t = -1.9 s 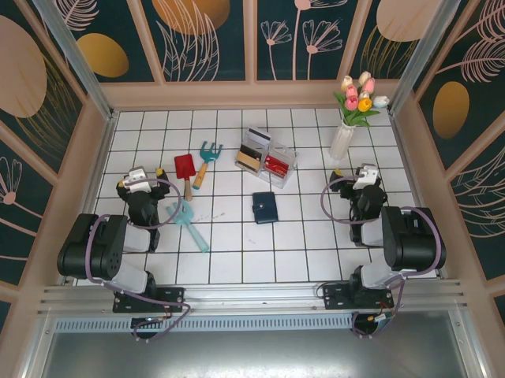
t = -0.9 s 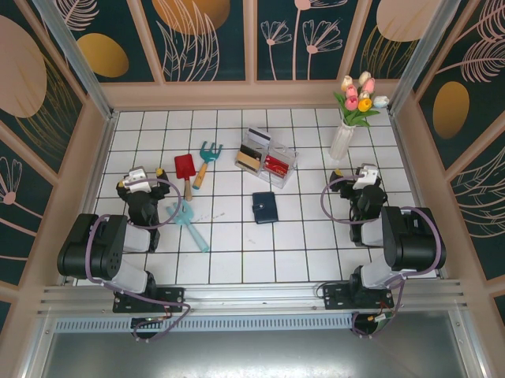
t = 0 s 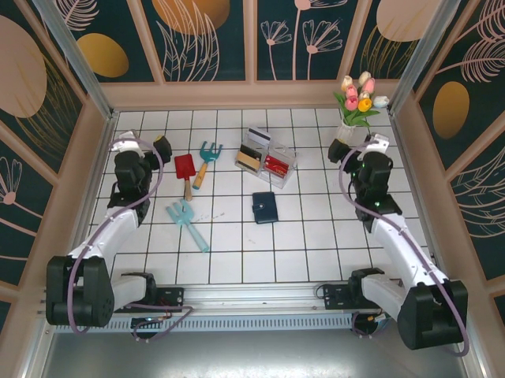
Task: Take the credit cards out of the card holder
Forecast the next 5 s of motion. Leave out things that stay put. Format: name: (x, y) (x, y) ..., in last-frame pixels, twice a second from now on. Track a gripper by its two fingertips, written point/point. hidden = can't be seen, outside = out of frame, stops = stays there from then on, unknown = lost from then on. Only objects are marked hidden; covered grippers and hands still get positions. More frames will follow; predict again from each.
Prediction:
dark blue card holder: (265, 207) (265, 207) (265, 207) (263, 209) (253, 218) (253, 218) (252, 224) stops
robot's left gripper: (133, 148)/(159, 138) (154, 164)/(176, 151) (161, 174)/(181, 160) (161, 173)/(180, 159) (162, 174)/(181, 160) (162, 176)/(181, 162) (165, 180)/(184, 165) (204, 193)/(218, 186) (228, 220)/(235, 217) (235, 220)/(237, 219) (240, 209)/(240, 209)
robot's right gripper: (339, 141)/(366, 150) (310, 167)/(331, 179) (264, 196)/(279, 202) (257, 200)/(270, 204) (245, 206)/(259, 209) (240, 201)/(253, 199) (270, 206)/(284, 205) (259, 210)/(271, 209) (259, 206)/(268, 207) (260, 209)/(267, 209) (265, 218)/(272, 218)

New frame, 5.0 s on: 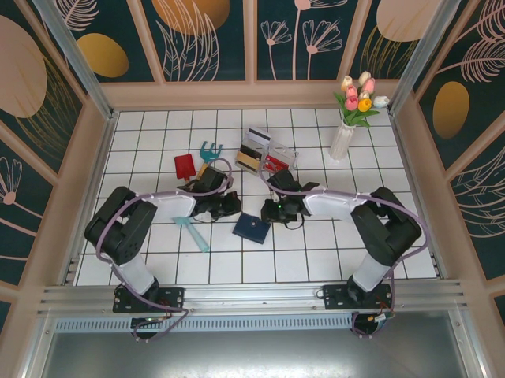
dark blue card holder: (252, 228) (252, 228) (252, 228) (253, 222) (256, 219) stops
robot's left gripper: (240, 209)/(240, 209) (226, 218)/(236, 213) (234, 237)/(243, 230) (244, 227)/(248, 224) (247, 222)/(250, 220) (251, 220)/(252, 219) (250, 220)/(251, 220) (250, 220)/(251, 220) (249, 219)/(250, 218) (249, 219)/(250, 218) (236, 221)/(251, 215)
robot's right gripper: (265, 218)/(272, 218) (260, 219)/(271, 220) (262, 224)/(269, 225) (261, 227)/(267, 228) (261, 227)/(268, 228) (261, 214)/(272, 215) (259, 215)/(271, 216) (260, 215)/(271, 216) (277, 216)/(284, 217) (271, 215)/(277, 215) (273, 212)/(274, 212)

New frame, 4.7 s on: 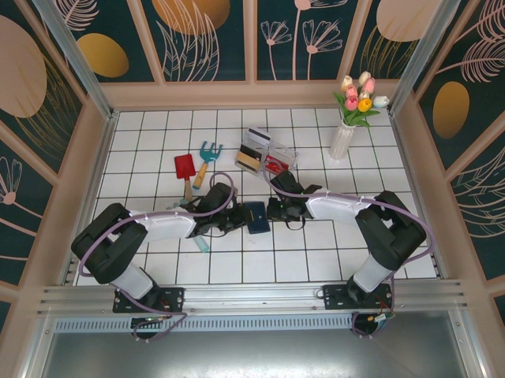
robot's left gripper: (247, 220)/(251, 218) (227, 213)/(245, 203) (218, 192)/(237, 178) (214, 188)/(233, 174) (232, 201)/(248, 192) (244, 202)/(253, 197) (244, 203)/(255, 197) (245, 206)/(254, 201) (247, 205)/(254, 202) (246, 203)/(255, 199) (246, 208)/(255, 204)
robot's right gripper: (271, 214)/(276, 214) (273, 206)/(273, 206) (264, 202)/(265, 202) (260, 197)/(260, 197) (276, 201)/(277, 201) (285, 207)/(286, 207) (286, 208)/(286, 208) (286, 208)/(287, 208) (287, 211)/(287, 211) stops

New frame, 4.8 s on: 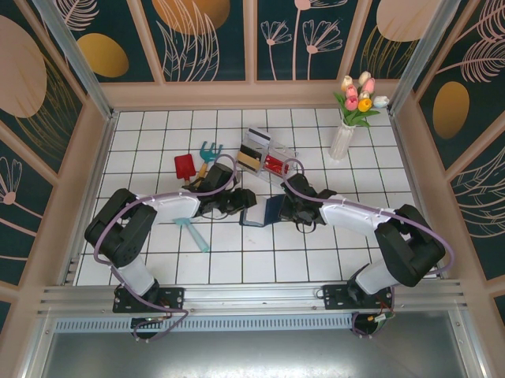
robot's left gripper: (247, 206)/(255, 202) (246, 210)/(254, 207) (248, 211)/(254, 209) (259, 211)/(266, 208) (270, 213)/(280, 209) (271, 212)/(279, 209) (273, 211)/(284, 207) (275, 212)/(282, 210) (273, 212)/(282, 210) (258, 213)/(265, 211) (254, 212)/(258, 212)
robot's right gripper: (289, 212)/(289, 213) (289, 215)/(289, 215) (289, 214)/(289, 215) (289, 214)/(289, 215) (291, 209)/(295, 211) (291, 195)/(297, 199) (286, 192)/(294, 197) (287, 198)/(288, 198) (281, 195)/(282, 196) (281, 198)/(282, 199) (263, 200)/(266, 200)

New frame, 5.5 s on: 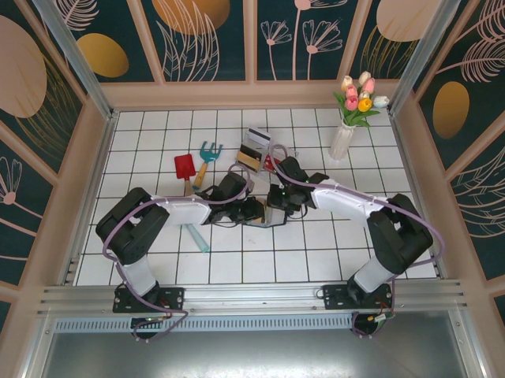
robot's left gripper: (261, 215)/(264, 214) (275, 218)/(276, 217) (274, 217)/(274, 217) (251, 207)/(256, 205) (250, 206)/(252, 205) (250, 208)/(251, 207) (250, 208)/(251, 208) (250, 208)/(251, 208) (250, 208)/(250, 207) (254, 207)/(255, 207) (254, 211)/(255, 211)
robot's right gripper: (271, 202)/(274, 203) (281, 202)/(281, 202) (279, 208)/(279, 208) (275, 207)/(276, 208) (271, 210)/(274, 212) (268, 210)/(270, 211) (269, 210)/(270, 210) (270, 209)/(272, 210) (272, 208)/(274, 209) (270, 210)/(275, 213) (270, 212)/(273, 214)

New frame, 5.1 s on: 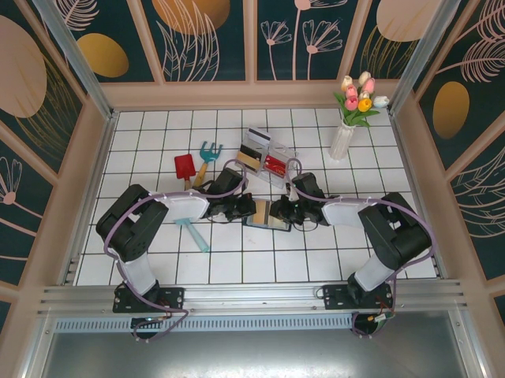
gold credit card with black stripe: (261, 213) (261, 213) (261, 213) (263, 213) (264, 213) (265, 213) (266, 213) (272, 213) (269, 197) (247, 163) (243, 157)
robot's left gripper: (254, 211)/(255, 211) (254, 211)/(255, 211) (253, 211)/(255, 211) (253, 211)/(255, 211) (253, 211)/(254, 211) (253, 211)/(254, 211) (252, 211)/(253, 211) (250, 209)/(254, 207) (239, 186)/(254, 178) (233, 168)/(243, 160) (240, 148)/(240, 148)
robot's right gripper: (270, 213)/(273, 214) (269, 213)/(271, 215) (269, 214)/(270, 215) (270, 215)/(271, 216) (272, 216)/(274, 217) (270, 216)/(273, 218) (272, 216)/(272, 216) (276, 214)/(276, 215) (274, 200)/(274, 200) (254, 166)/(254, 167) (250, 159)/(250, 160)

